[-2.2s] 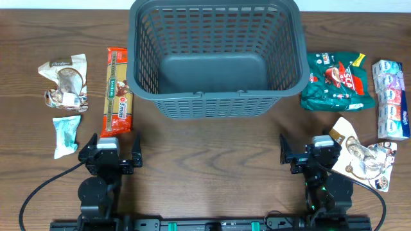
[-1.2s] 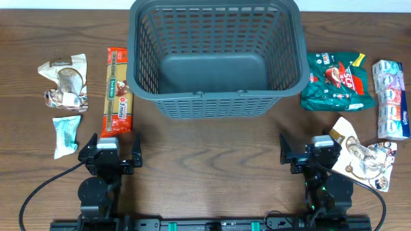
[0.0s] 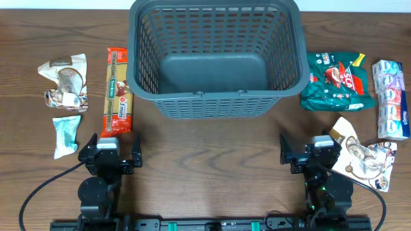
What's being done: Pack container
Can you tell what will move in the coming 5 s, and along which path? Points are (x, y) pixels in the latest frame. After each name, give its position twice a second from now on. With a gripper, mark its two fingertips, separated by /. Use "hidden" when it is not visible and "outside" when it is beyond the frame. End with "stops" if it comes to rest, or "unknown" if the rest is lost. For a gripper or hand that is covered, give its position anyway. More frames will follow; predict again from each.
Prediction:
robot's right gripper: (285, 135)/(320, 131) (285, 135)/(320, 131) (285, 135)/(320, 131) (322, 117)/(365, 122) (342, 103)/(389, 101) (380, 102)/outside (406, 92)/outside (383, 99)/outside (410, 96)/outside (392, 106)/outside (387, 103)/outside

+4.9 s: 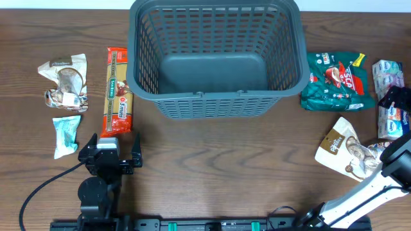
multicolored tissue multipack: (391, 100) (391, 100) (390, 99) (388, 98) (384, 95) (380, 92) (398, 50) (374, 19) (308, 16) (252, 31) (218, 51)
robot's right gripper: (387, 104)/outside (380, 107)/(410, 117) (372, 109)/(400, 119) (390, 118)/(405, 126) (399, 121)/(401, 123) (382, 110)/(384, 111) outside (365, 4)/(369, 3) (276, 20)/(279, 18) (247, 40)/(249, 38) (243, 59)/(245, 57)

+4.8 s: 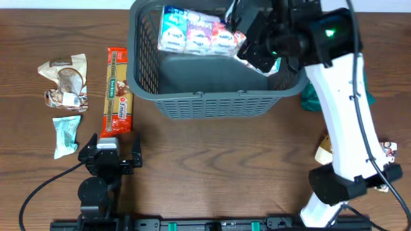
multicolored tissue multipack: (218, 40) (217, 66) (215, 74) (222, 87) (225, 92) stops
robot's right gripper: (244, 49)/(246, 46) (237, 75)/(239, 73) (235, 83)/(237, 81) (229, 95)/(240, 74) (247, 40)/(280, 22) (368, 23)/outside (379, 60)/(406, 95) (365, 110)/(375, 142) (385, 149)/(378, 181) (392, 141)/(384, 173) (374, 149)/(365, 177)

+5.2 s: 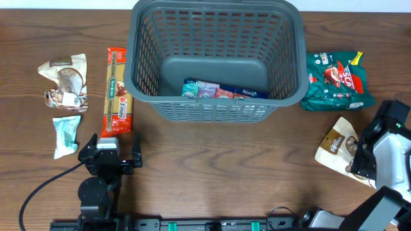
beige and brown snack pouch: (356, 155) (356, 155) (356, 155) (355, 154) (359, 150) (362, 148) (370, 139) (384, 105) (364, 69) (326, 57) (288, 62)
robot's right gripper: (373, 145)/(365, 172) (375, 142)/(367, 170) (368, 139)/(359, 166) (365, 140)/(357, 167) (367, 154)/(366, 159) (367, 152)/(367, 153) (366, 139)/(367, 139) (393, 98)/(393, 99) (365, 53)/(366, 53) (308, 52)/(308, 52) (256, 66)/(257, 66)

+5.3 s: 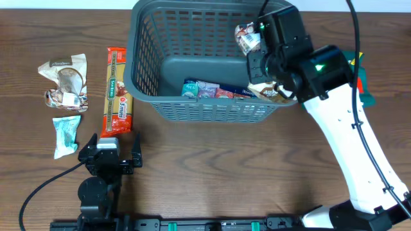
beige and brown snack pouch: (265, 65) (259, 65) (268, 44) (266, 49) (265, 52) (258, 57) (240, 76) stops
robot's right gripper: (259, 61)/(260, 61) (253, 63)/(253, 63) (261, 47)/(261, 47) (256, 53)/(256, 53) (255, 54)/(256, 54) (250, 60)/(252, 60) (242, 61)/(257, 59) (244, 44)/(261, 41) (310, 34)/(355, 34) (373, 43)/outside (348, 68)/(386, 73)

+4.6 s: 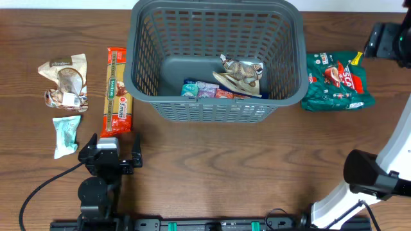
robot's right gripper: (373, 48)/outside (340, 72)/(376, 76) (322, 87)/(353, 87) (326, 86)/(357, 86) (332, 75)/(364, 76) (325, 82)/(355, 83) (323, 78)/(353, 77) (318, 85)/(346, 84) (319, 86)/(342, 86) (330, 83)/(330, 83) (330, 82)/(330, 82)

